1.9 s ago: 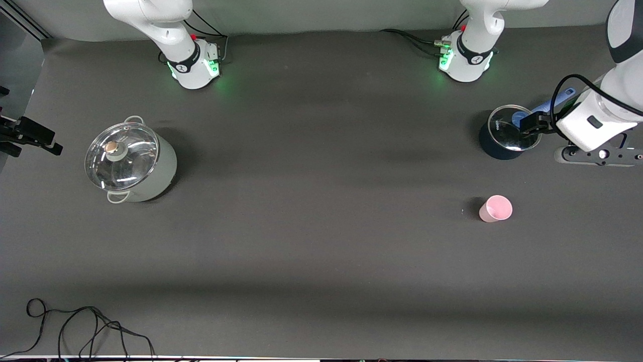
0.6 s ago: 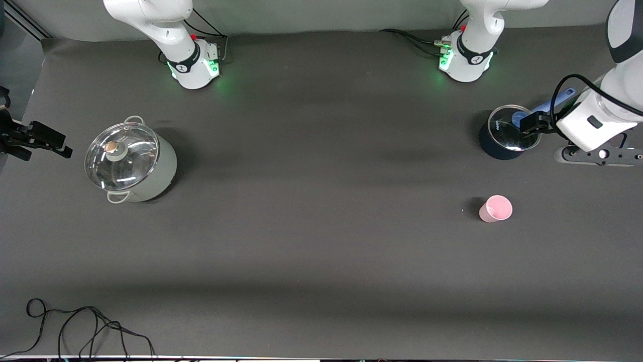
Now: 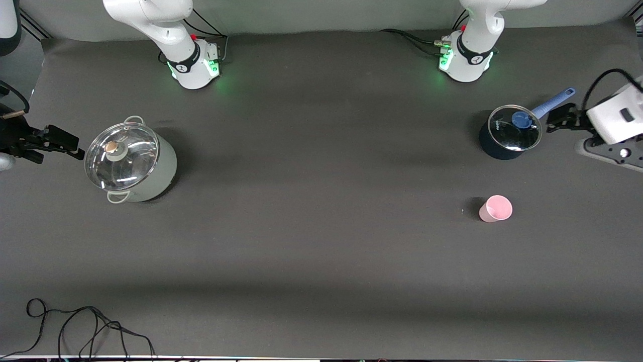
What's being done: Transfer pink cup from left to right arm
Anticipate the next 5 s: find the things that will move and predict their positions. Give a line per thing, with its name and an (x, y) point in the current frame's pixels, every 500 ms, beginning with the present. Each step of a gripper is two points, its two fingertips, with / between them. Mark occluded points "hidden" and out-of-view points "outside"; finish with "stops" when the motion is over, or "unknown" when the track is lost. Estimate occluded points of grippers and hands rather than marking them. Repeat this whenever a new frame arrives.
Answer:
pink cup: (495, 209) (495, 209) (495, 209) (495, 209) (495, 209) (495, 209) (495, 209) (492, 211) (473, 219) (434, 230) (397, 246)
robot's left gripper: (549, 129)/(590, 141) (577, 135)/(613, 161) (593, 152)/(614, 186) (579, 171)/(588, 204) (540, 188)/(546, 217) (509, 196)/(515, 222) (491, 199)/(497, 225) (477, 206)/(482, 226) (464, 212)/(467, 231) (416, 226)/(420, 245) (380, 244)/(387, 266)
robot's right gripper: (44, 160)/(82, 156) (44, 159)/(82, 155) (43, 160)/(82, 157) (43, 161)/(82, 157) (42, 162)/(81, 158) (41, 162)/(79, 159) (39, 163)/(77, 160) (41, 164)/(78, 161) (38, 164)/(73, 162) stops

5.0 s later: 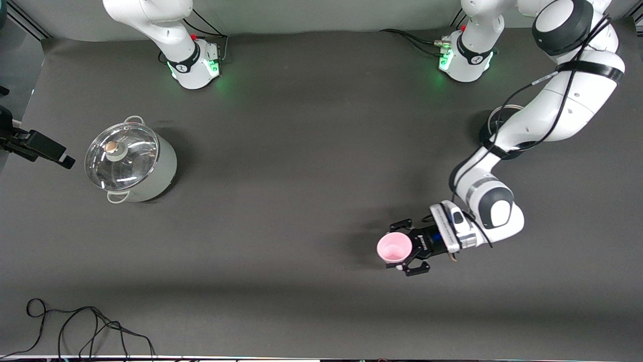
pink cup: (394, 247) (354, 242) (307, 224) (269, 194) (263, 191) (257, 187) stops
robot's left gripper: (377, 245)/(384, 267) (340, 241)/(351, 265) (291, 222)/(305, 246) (253, 195)/(268, 218) (242, 189)/(257, 212) stops
robot's right gripper: (38, 158)/(71, 165) (46, 148)/(73, 163) (72, 145)/(96, 163) (128, 152)/(151, 173) (146, 143)/(160, 170) (206, 144)/(223, 173) (218, 149)/(236, 178) (226, 154)/(245, 183) (239, 163)/(249, 178) (244, 172)/(244, 173) (245, 174)/(246, 175)

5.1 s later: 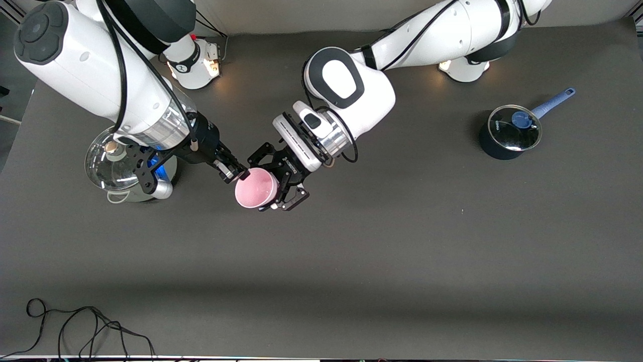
pink cup: (256, 187) (259, 189) (228, 197) (155, 209) (82, 222) (51, 222) (91, 239) (124, 253) (132, 256) stops
robot's left gripper: (241, 189)/(257, 212) (244, 191)/(264, 219) (244, 189)/(268, 221) (260, 213)/(283, 246) (320, 244)/(333, 283) (382, 225)/(384, 263) (442, 188)/(443, 227) (494, 142)/(519, 176) (503, 135)/(546, 141) (519, 139)/(563, 141) (518, 137)/(562, 139)
robot's right gripper: (246, 175)/(247, 176) (248, 176)/(248, 177) (241, 185)/(241, 186) (200, 213)/(200, 214) (63, 236)/(64, 236) (20, 212)/(21, 212) (73, 242)/(74, 242) (107, 253)/(108, 253) (119, 258)/(120, 257) (100, 260)/(119, 258) (49, 230)/(81, 225)

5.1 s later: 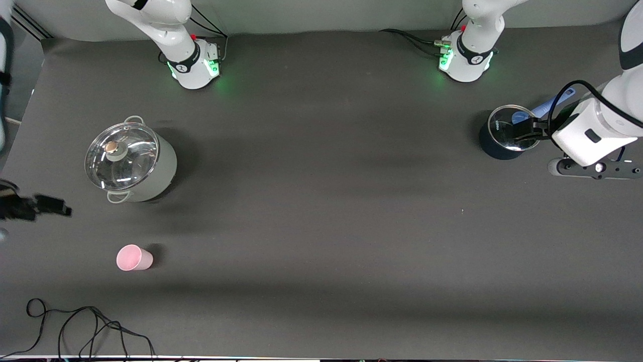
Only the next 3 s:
robot's right gripper: (36, 217)/(69, 212) (14, 174)/(50, 173) (39, 161)/(75, 159) (36, 161)/(72, 160) (28, 160)/(66, 161) (27, 159)/(66, 161) (31, 148)/(69, 149)

